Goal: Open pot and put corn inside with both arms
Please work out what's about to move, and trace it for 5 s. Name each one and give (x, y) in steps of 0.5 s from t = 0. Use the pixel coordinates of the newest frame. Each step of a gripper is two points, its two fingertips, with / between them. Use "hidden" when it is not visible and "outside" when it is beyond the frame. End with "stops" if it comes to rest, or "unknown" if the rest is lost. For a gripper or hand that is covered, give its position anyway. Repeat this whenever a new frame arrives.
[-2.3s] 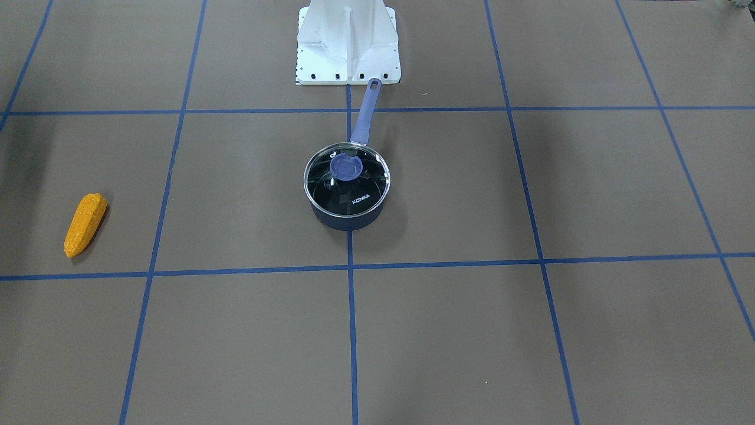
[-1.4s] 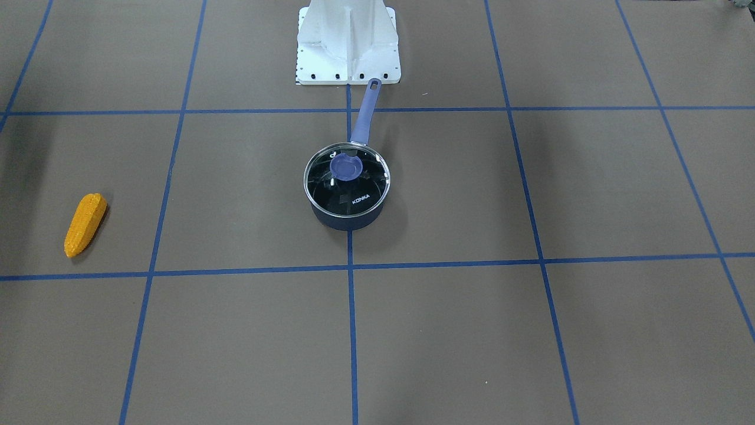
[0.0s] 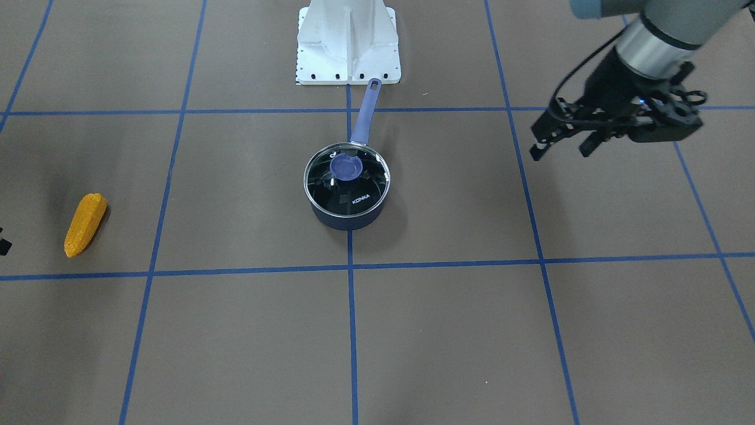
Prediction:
robot's left gripper: (579, 155)/(533, 157) (476, 133)/(429, 139) (433, 138)/(386, 146) (399, 142)/(352, 151) (390, 147)/(343, 158) (389, 150)/(342, 160) (382, 152)/(336, 162) (373, 164)/(329, 173) (370, 172)/(328, 181) (368, 174)/(330, 182) (364, 176)/(334, 182)
robot's right gripper: (7, 250)/outside (53, 248)/(4, 244) (77, 240)/(29, 237) (91, 232)/(45, 231) (106, 227)/(62, 226) (108, 225)/(64, 224) (105, 227)/(64, 226) (105, 226)/(64, 226) (105, 227)/(65, 226) (106, 228)/(69, 226) (106, 229)/(74, 227)

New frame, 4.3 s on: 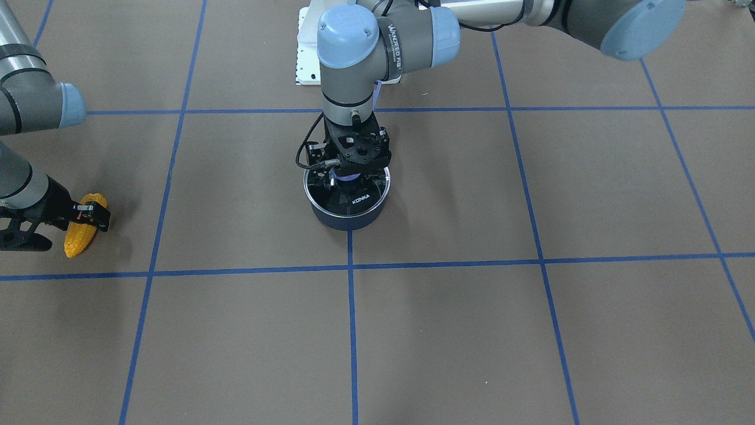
yellow corn cob: (85, 224) (87, 225) (90, 226) (91, 226) (92, 226) (98, 220) (104, 215) (143, 202) (194, 186) (242, 171) (279, 156)
glass lid with blue knob: (347, 178) (346, 178) (346, 178) (345, 177) (344, 176) (379, 171) (416, 165) (464, 170) (517, 177) (564, 189) (597, 194)
robot's left gripper: (369, 173)/(328, 182) (366, 175)/(332, 183) (363, 175)/(333, 182) (362, 175)/(332, 181) (361, 172)/(331, 178) (375, 162)/(344, 166) (431, 157)/(400, 159) (486, 161)/(454, 162) (538, 174)/(506, 173) (585, 184)/(554, 182) (627, 202)/(597, 197)
robot's right gripper: (106, 227)/(67, 226) (106, 229)/(73, 227) (105, 230)/(77, 228) (103, 230)/(82, 229) (103, 231)/(83, 229) (100, 235)/(80, 234) (113, 225)/(91, 223) (150, 208)/(128, 203) (206, 196)/(185, 190) (254, 182)/(233, 175) (297, 165)/(277, 158)

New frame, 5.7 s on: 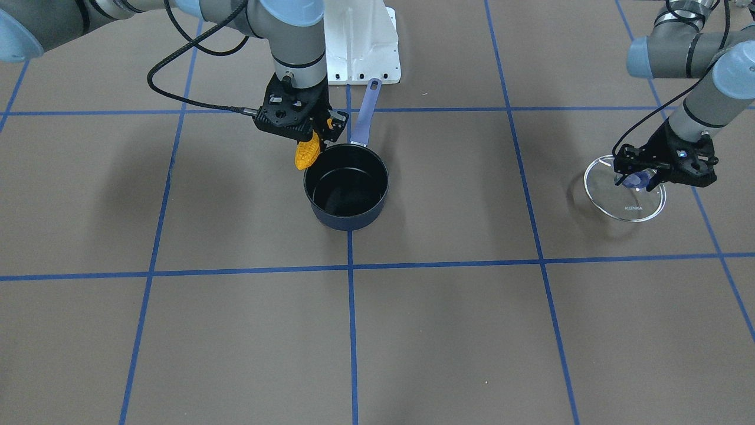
yellow corn cob: (315, 138) (317, 138) (318, 138) (322, 142) (332, 158) (340, 172) (342, 182) (342, 186) stops
robot's left gripper: (646, 189)/(618, 184) (648, 188)/(619, 183) (648, 190)/(618, 184) (651, 189)/(615, 183) (661, 176)/(620, 166) (683, 154)/(640, 142) (699, 141)/(654, 128) (700, 139)/(655, 126) (734, 143)/(686, 130) outside/(734, 147) outside
robot's right gripper: (322, 149)/(302, 143) (325, 148)/(305, 143) (326, 148)/(306, 143) (327, 147)/(307, 142) (336, 157)/(317, 151) (348, 179)/(329, 174) (349, 188)/(330, 183) (357, 197)/(315, 186) (299, 217)/(250, 210) (155, 243)/(96, 244) outside

